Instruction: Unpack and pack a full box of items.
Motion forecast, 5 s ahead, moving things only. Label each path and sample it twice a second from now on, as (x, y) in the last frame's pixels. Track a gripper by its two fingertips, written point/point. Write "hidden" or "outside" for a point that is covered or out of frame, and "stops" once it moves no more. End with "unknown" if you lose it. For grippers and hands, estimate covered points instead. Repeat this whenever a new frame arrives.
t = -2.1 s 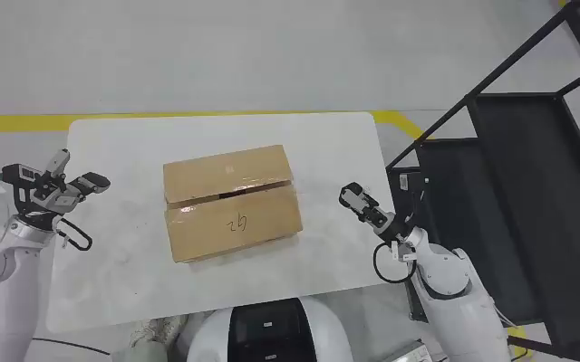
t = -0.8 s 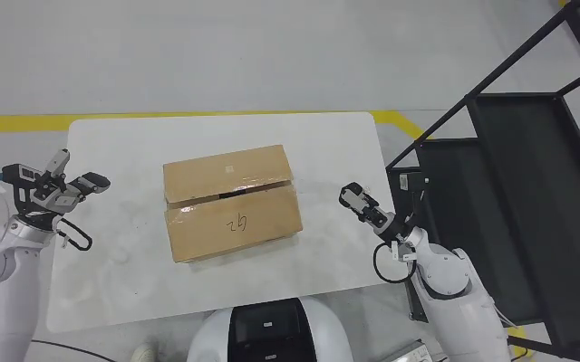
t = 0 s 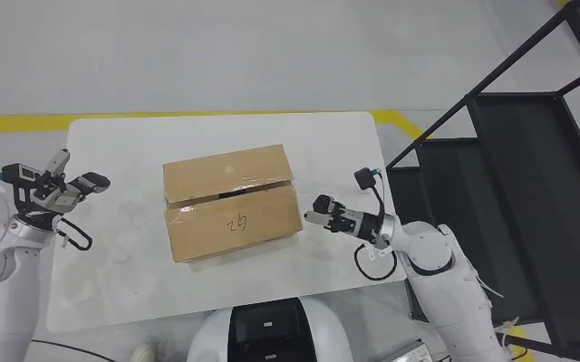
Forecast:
cardboard box: (233, 205) (233, 205) (231, 206) (233, 228) stops
robot's left gripper: (105, 173)/(61, 151) (105, 173)/(61, 151) (105, 173)/(61, 151) (105, 173)/(61, 151) (105, 173)/(61, 151) (105, 173)/(61, 151) (105, 173)/(61, 151) (105, 173)/(61, 151) (124, 196)/(82, 177) (137, 216)/(95, 199) (167, 229)/(131, 209)
robot's right gripper: (306, 217)/(315, 204) (289, 191)/(302, 184) (287, 221)/(288, 206) (277, 305)/(281, 270) (259, 303)/(277, 269) (262, 315)/(276, 278) (281, 314)/(276, 279) (288, 316)/(278, 283) (290, 307)/(277, 277) stops

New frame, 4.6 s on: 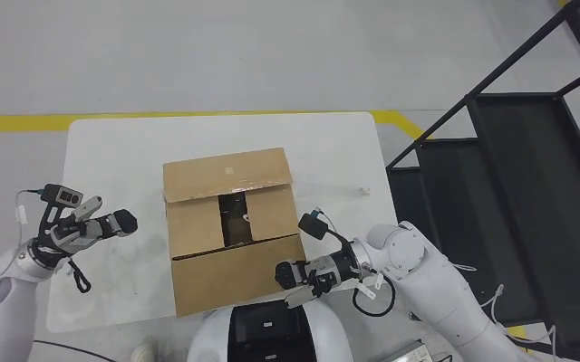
robot's left gripper: (137, 216)/(95, 199) (172, 227)/(138, 206) (173, 203)/(141, 175) (170, 183)/(113, 154) (182, 137)/(129, 99) (184, 148)/(165, 109) (169, 142)/(138, 102) (143, 167)/(81, 134) (140, 185)/(74, 156) stops
robot's right gripper: (290, 307)/(277, 277) (290, 307)/(277, 277) (290, 307)/(277, 277) (290, 307)/(277, 277) (290, 307)/(277, 277) (290, 307)/(277, 277) (290, 307)/(277, 277) (290, 307)/(277, 277) (290, 307)/(277, 277) (255, 299)/(256, 266) (213, 248)/(235, 234)

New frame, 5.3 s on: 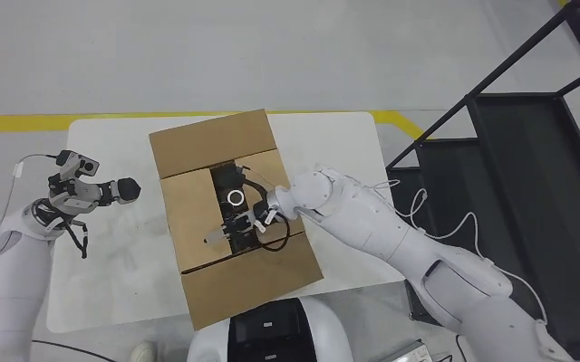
robot's left gripper: (140, 185)/(74, 156) (129, 178)/(49, 153) (104, 191)/outside (156, 196)/(123, 159) (154, 186)/(115, 151) (166, 179)/(122, 146) (227, 182)/(229, 148) (245, 181)/(255, 153) (266, 171)/(267, 151) (293, 178)/(293, 157) (234, 155)/(221, 141)
robot's right gripper: (205, 241)/(234, 229) (181, 266)/(192, 251) (133, 297)/(163, 271) (124, 292)/(154, 261) (186, 291)/(205, 251) (237, 263)/(250, 237) (273, 253)/(281, 235) (274, 256)/(282, 238) (275, 264)/(281, 242) (282, 254)/(291, 233) (303, 220)/(322, 216)

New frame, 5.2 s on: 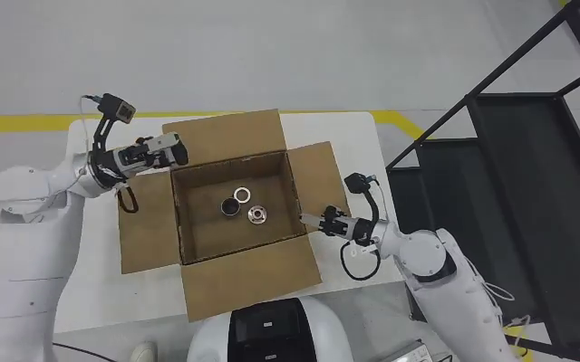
hollow metal cylinder: (230, 207) (230, 207) (230, 207) (230, 207) (230, 207) (230, 207) hidden hidden hidden (227, 200) (304, 181)
robot's left gripper: (190, 149)/(174, 137) (124, 158)/(87, 143) (94, 158)/(43, 141) stops
robot's right gripper: (300, 218)/(325, 216) (287, 222)/(316, 221) (266, 228)/(303, 201) (232, 226)/(271, 186) (231, 223)/(268, 182) (234, 217)/(270, 175) (211, 232)/(240, 189) (214, 230)/(243, 192) (217, 212)/(229, 197) (221, 207)/(234, 189) (300, 187)/(318, 172)

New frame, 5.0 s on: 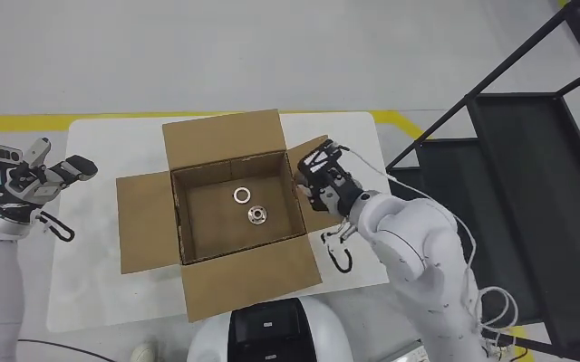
hollow metal cylinder: (304, 181) (325, 190) (345, 200) (361, 207) stops
robot's right gripper: (300, 187)/(318, 172) (354, 185)/(373, 179) (357, 203)/(375, 201) (354, 203)/(371, 204) (351, 205)/(371, 207) (353, 190)/(403, 195) (304, 177)/(361, 151) (227, 220)/(261, 178) (223, 234)/(252, 192) stops

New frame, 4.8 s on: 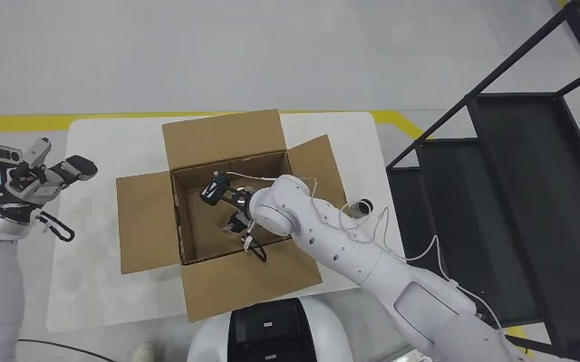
silver metal ring: (242, 195) (242, 195) (242, 195) (242, 193) (242, 191) (242, 191) (242, 191) (240, 192) (238, 193) (240, 193) (295, 196)
robot's right gripper: (223, 234)/(252, 192) (223, 234)/(252, 192) (217, 226)/(251, 191) (228, 208)/(263, 188) (231, 200)/(251, 190) (233, 199)/(256, 188) (235, 195)/(254, 187) (243, 192)/(248, 190) (243, 191)/(244, 191) (246, 190)/(246, 189) (300, 193)/(301, 192)

